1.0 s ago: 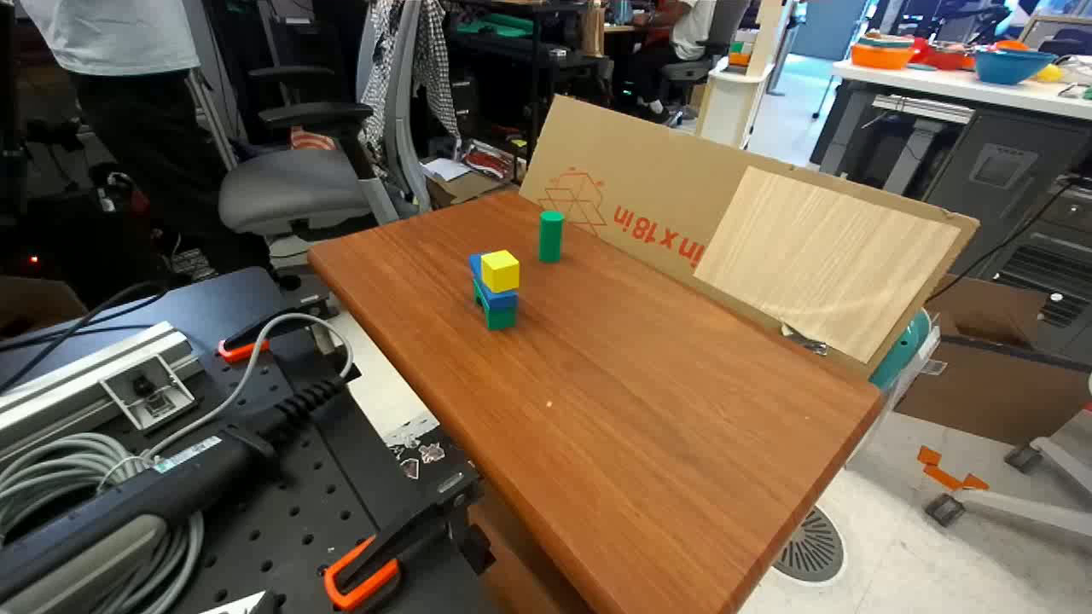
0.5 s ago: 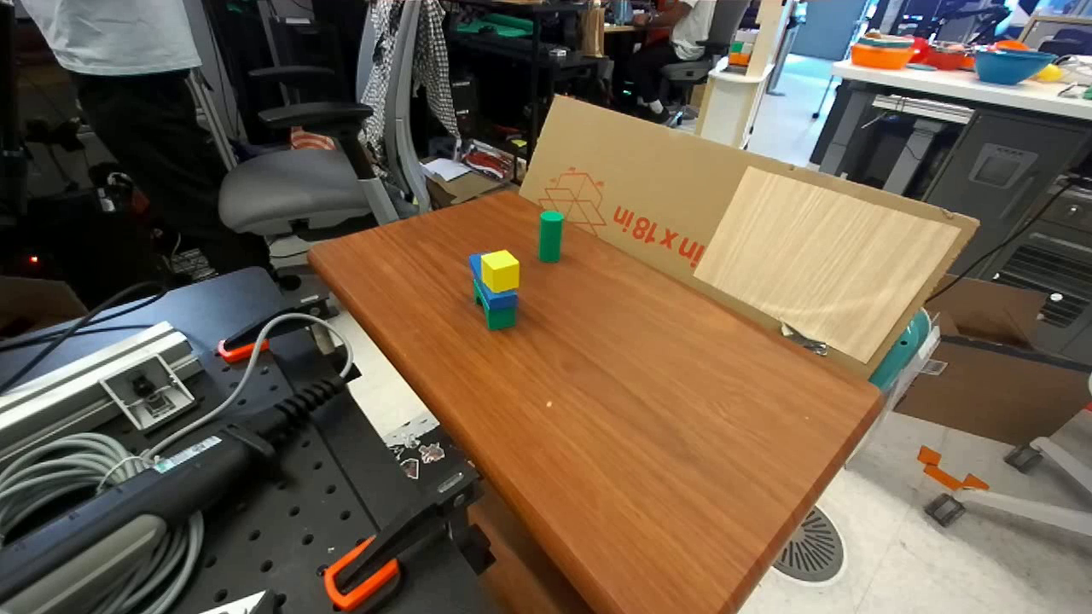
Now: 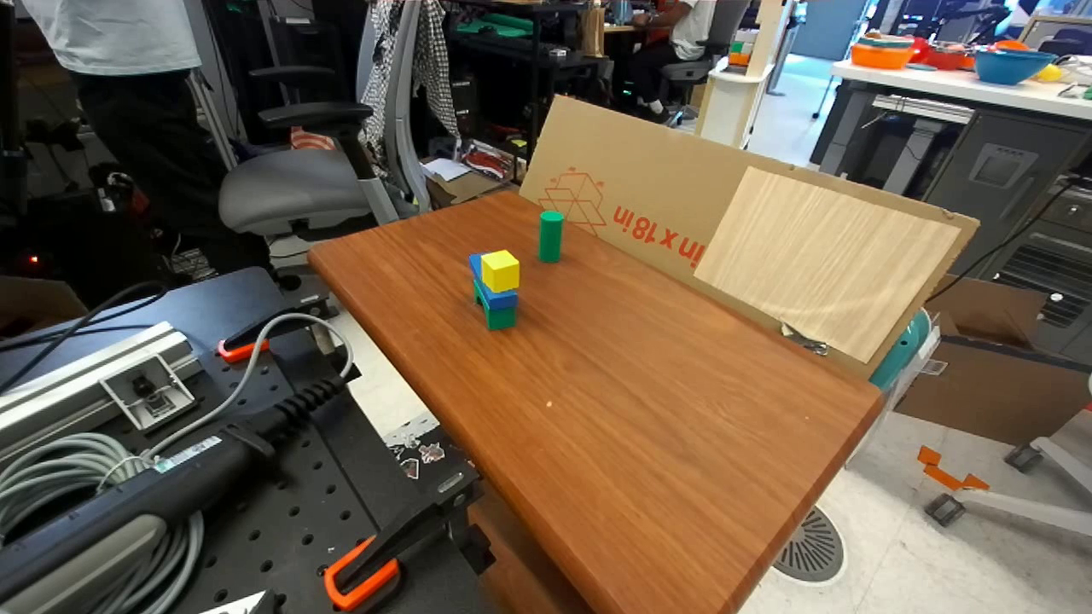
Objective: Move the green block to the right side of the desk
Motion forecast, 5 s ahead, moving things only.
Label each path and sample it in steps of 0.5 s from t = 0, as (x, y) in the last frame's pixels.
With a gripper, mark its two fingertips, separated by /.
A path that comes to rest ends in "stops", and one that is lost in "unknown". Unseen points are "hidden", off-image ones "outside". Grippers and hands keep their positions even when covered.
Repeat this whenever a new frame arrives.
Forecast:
green cylinder block: (549, 237) (549, 237) (549, 237) (549, 237) (549, 237) (549, 237) (549, 237) (549, 237) (551, 232) (568, 209) (580, 172)
gripper: outside outside (571, 118)/(492, 90) (575, 164)/(505, 136) (579, 209)/(512, 183) (578, 230)/(515, 207) (583, 237)/(521, 216) (582, 250)/(524, 231) (557, 249)/(533, 243) (579, 226)/(556, 221) (599, 184)/(572, 179)

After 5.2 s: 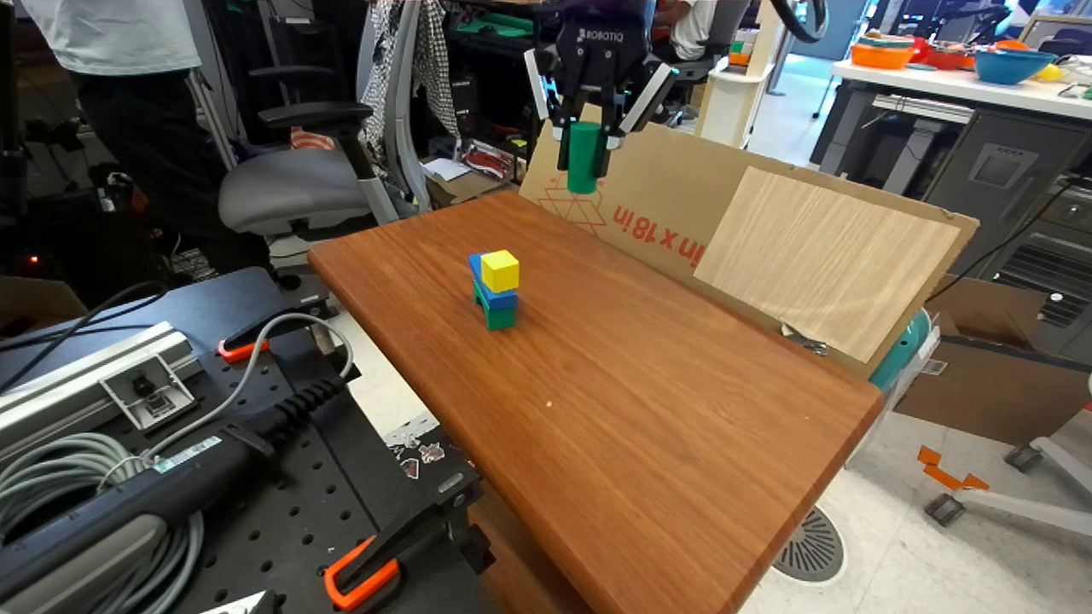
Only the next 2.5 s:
green cylinder block: (584, 157) (600, 214) (617, 271) (632, 323) (644, 365) (653, 399)
gripper: (599, 178)/(569, 172) (572, 200)/(540, 191) (628, 264)/(592, 250) (634, 376)/(601, 351) (641, 435)/(612, 410) (669, 429)/(625, 394)

